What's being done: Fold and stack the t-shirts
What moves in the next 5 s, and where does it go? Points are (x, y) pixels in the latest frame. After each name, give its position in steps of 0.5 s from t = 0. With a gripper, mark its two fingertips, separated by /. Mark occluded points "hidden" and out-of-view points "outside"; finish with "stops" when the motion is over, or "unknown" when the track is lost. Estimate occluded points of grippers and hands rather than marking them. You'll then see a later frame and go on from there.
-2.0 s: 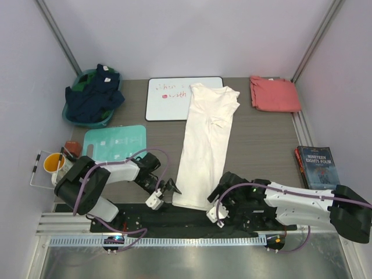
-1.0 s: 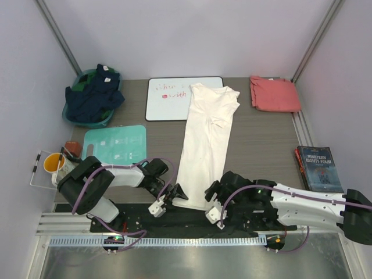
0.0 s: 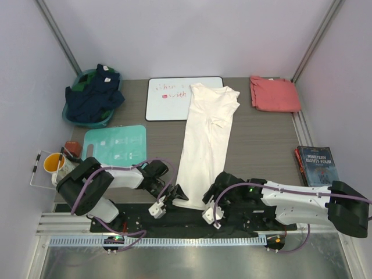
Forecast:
white t-shirt: (206, 145) (206, 145) (206, 144) (206, 141) (208, 134) (209, 129) (210, 125) (210, 123) stops
robot's left gripper: (187, 200)/(179, 208) (188, 198)/(180, 206) (185, 197)/(185, 197) (187, 192)/(187, 192) (194, 176)/(194, 176) (198, 161)/(197, 161) (200, 142)/(200, 142) (204, 122)/(204, 123) (202, 107)/(202, 120) (197, 118)/(198, 127) (195, 140)/(195, 149)
robot's right gripper: (214, 208)/(204, 197) (213, 209)/(205, 201) (207, 203)/(207, 203) (205, 196)/(205, 195) (209, 183)/(209, 182) (213, 168)/(213, 167) (217, 145)/(217, 145) (220, 128)/(220, 128) (221, 125)/(223, 113) (226, 124)/(230, 112) (226, 165)/(225, 153)

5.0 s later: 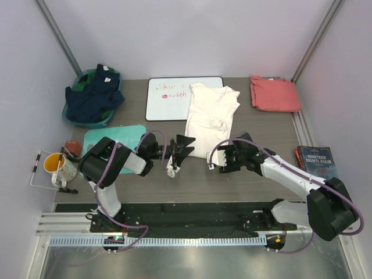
white t-shirt: (210, 122) (210, 122) (210, 122) (210, 122) (210, 122) (210, 122) (209, 122) (200, 135) (193, 159) (193, 158) (194, 155)
robot's left gripper: (195, 140)/(195, 149) (196, 145)/(195, 152) (188, 150)/(184, 156) (184, 162)/(180, 169) (188, 150)/(184, 156) (190, 146)/(187, 151) (187, 150)/(187, 150) (181, 164)/(181, 164) (171, 191)/(170, 192) (177, 174)/(177, 174) (180, 156)/(180, 157)
robot's right gripper: (226, 164)/(225, 152) (223, 168)/(222, 156) (222, 165)/(221, 153) (222, 165)/(221, 153) (223, 165)/(222, 153) (223, 163)/(222, 152) (221, 155)/(221, 155) (220, 164)/(220, 164) (217, 181)/(216, 181) (217, 170)/(217, 170) (216, 149)/(216, 149)

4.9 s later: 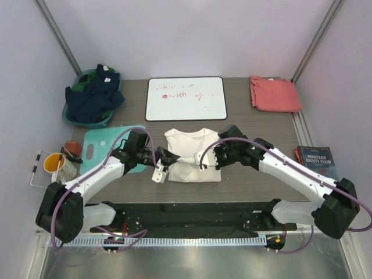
white t-shirt: (194, 156) (195, 152) (196, 148) (197, 146) (197, 146) (197, 146) (197, 146) (194, 148) (194, 147) (207, 133) (231, 105)
robot's left gripper: (180, 159)/(180, 159) (180, 147)/(180, 148) (179, 136)/(179, 139) (177, 113)/(179, 125) (180, 128)/(180, 129) (193, 138)/(193, 138) (197, 139)/(197, 139) (195, 143)/(194, 143) (193, 145)/(193, 145) (192, 133)/(192, 134) (188, 132)/(188, 132)
robot's right gripper: (217, 156)/(217, 156) (213, 138)/(213, 137) (208, 127)/(208, 126) (215, 123)/(219, 111) (222, 133)/(229, 129) (220, 138)/(224, 138) (216, 141)/(220, 142) (202, 142)/(207, 144) (204, 146)/(204, 146) (213, 126)/(213, 126) (240, 96)/(241, 96)

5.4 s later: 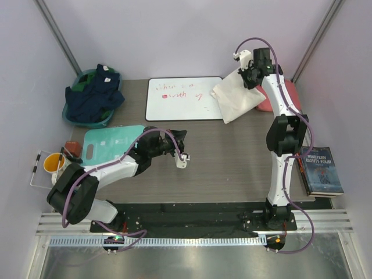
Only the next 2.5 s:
white t-shirt: (238, 96) (251, 90) (265, 84) (272, 86) (273, 93) (273, 93)
robot's left gripper: (187, 132)/(187, 132) (187, 133)/(187, 133) (189, 130)/(189, 131) (189, 130)/(189, 130) (186, 128)/(186, 129) (148, 88)/(169, 99)
robot's right gripper: (247, 85)/(247, 85) (266, 78)/(266, 78) (281, 70)/(281, 70) (290, 76)/(292, 75) (288, 84)/(307, 76) (255, 85)/(278, 80)

